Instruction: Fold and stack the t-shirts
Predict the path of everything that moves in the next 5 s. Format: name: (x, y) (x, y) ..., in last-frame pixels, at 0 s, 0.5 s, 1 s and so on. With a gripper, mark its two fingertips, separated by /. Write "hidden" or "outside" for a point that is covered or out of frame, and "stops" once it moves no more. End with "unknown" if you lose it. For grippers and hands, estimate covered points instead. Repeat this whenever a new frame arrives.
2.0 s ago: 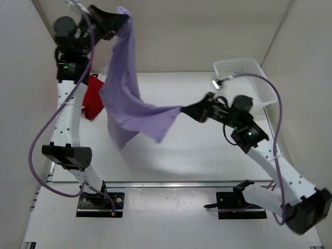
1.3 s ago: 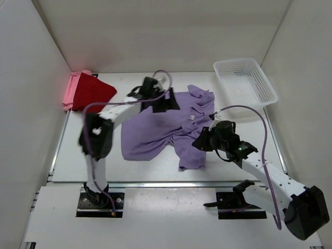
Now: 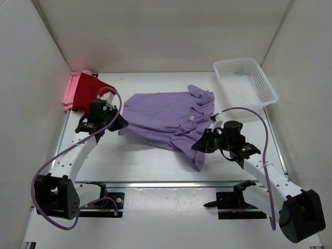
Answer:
robot's left gripper: (127, 124)/(127, 124) (118, 139)/(130, 135) (129, 148)/(139, 145) (129, 148)/(138, 145) (131, 148)/(140, 145) (129, 147)/(138, 144) (125, 149)/(139, 144) (125, 150)/(131, 147) (118, 154)/(125, 149) (121, 150)/(121, 150) (111, 88)/(111, 88)
robot's right gripper: (191, 148)/(192, 148) (198, 161)/(199, 161) (173, 160)/(174, 159) (177, 169)/(180, 166) (182, 164)/(185, 161) (182, 167)/(187, 164) (181, 166)/(185, 163) (182, 165)/(185, 163) (183, 153)/(183, 153) (194, 138)/(194, 138) (221, 108)/(221, 108)

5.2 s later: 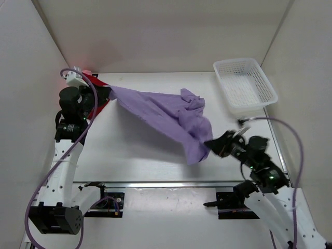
purple t-shirt: (171, 116) (165, 128) (165, 128) (165, 128) (165, 128) (165, 128) (165, 128) (165, 129) (166, 128) (164, 124) (163, 120)
robot's left gripper: (108, 89)/(108, 89) (111, 107)/(111, 107) (123, 126)/(123, 126) (125, 126)/(125, 126) (128, 126)/(128, 126) (130, 127)/(130, 127) (130, 127)/(130, 127) (124, 121)/(124, 121) (123, 118)/(123, 118) (120, 122)/(120, 122) (125, 121)/(125, 121)
robot's right gripper: (203, 143)/(204, 143) (194, 168)/(199, 167) (189, 162)/(198, 159) (201, 166)/(201, 166) (192, 163)/(201, 162) (185, 166)/(194, 164) (193, 165)/(194, 164) (206, 175)/(209, 175) (196, 151)/(196, 151) (189, 123)/(190, 123) (210, 139)/(217, 141)

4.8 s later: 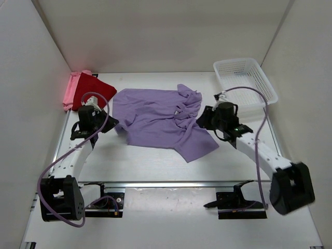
purple t-shirt: (163, 120) (163, 120) (163, 120) (162, 118) (159, 103) (156, 113) (164, 57) (167, 86) (168, 111) (167, 119) (168, 116)
robot's left gripper: (118, 121)/(118, 121) (129, 123)/(129, 123) (130, 122)/(130, 122) (130, 121)/(130, 121) (100, 59)/(100, 59) (110, 63)/(110, 63) (94, 28)/(94, 28) (107, 88)/(107, 88) (110, 133)/(110, 133) (108, 142)/(108, 142) (111, 127)/(111, 127)
robot's right gripper: (197, 121)/(202, 122) (212, 146)/(219, 147) (214, 143)/(215, 144) (212, 146)/(212, 146) (230, 77)/(230, 77) (213, 44)/(213, 44) (236, 10)/(236, 10) (227, 92)/(227, 92) (217, 148)/(217, 148) (223, 155)/(223, 155) (224, 132)/(224, 132)

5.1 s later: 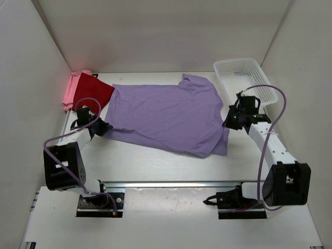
purple t-shirt: (168, 115) (167, 111) (167, 109) (167, 109) (167, 109) (167, 109) (167, 109) (167, 109) (167, 110) (168, 115) (169, 126)
robot's left gripper: (111, 127)/(111, 127) (108, 121)/(108, 121) (107, 120)/(107, 120) (103, 124)/(106, 116) (106, 137)/(109, 131) (110, 135)/(111, 132) (110, 133)/(110, 133) (108, 134)/(108, 134) (110, 134)/(110, 134) (109, 140)/(109, 140) (110, 160)/(114, 156)
robot's right gripper: (223, 125)/(223, 125) (221, 107)/(221, 107) (221, 103)/(221, 103) (217, 97)/(219, 97) (221, 122)/(221, 122) (224, 137)/(227, 139) (226, 134)/(226, 134) (222, 142)/(224, 143) (222, 133)/(223, 134) (227, 144)/(227, 144) (227, 151)/(228, 152)

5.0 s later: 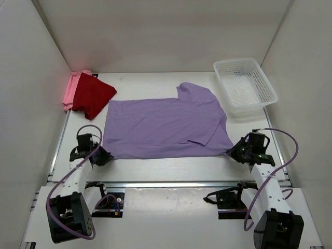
robot's left gripper: (111, 159)/(113, 156) (114, 137)/(118, 134) (141, 137)/(145, 135) (142, 142)/(146, 141) (143, 143)/(147, 142) (143, 142)/(147, 141) (148, 145)/(151, 144) (148, 145)/(152, 144) (149, 145)/(152, 144) (148, 143)/(151, 141) (148, 143)/(151, 141)
robot's right gripper: (227, 152)/(227, 152) (220, 131)/(220, 131) (204, 142)/(207, 143) (203, 143)/(206, 144) (200, 138)/(200, 138) (188, 113)/(190, 114) (196, 76)/(199, 77) (193, 88)/(204, 89) (197, 87)/(206, 88) (203, 91)/(203, 91) (193, 93)/(193, 93)

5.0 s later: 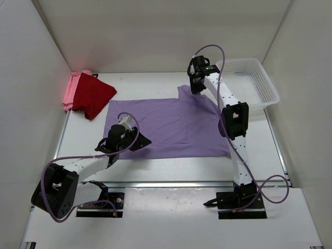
robot's left gripper: (148, 143)/(151, 141) (148, 143)/(151, 142) (148, 143)/(151, 142) (148, 144)/(152, 143) (144, 139)/(147, 137) (124, 117)/(127, 114) (122, 111)/(125, 108) (119, 105)/(122, 102) (119, 104)/(122, 101) (119, 103)/(122, 100) (109, 101)/(116, 96)
robot's right gripper: (193, 93)/(193, 93) (192, 121)/(200, 119) (201, 102)/(206, 103) (198, 109)/(200, 110) (194, 92)/(195, 92) (205, 81)/(210, 81) (201, 93)/(205, 93) (202, 98)/(206, 98) (203, 98)/(209, 99) (204, 100)/(208, 101) (204, 95)/(204, 95)

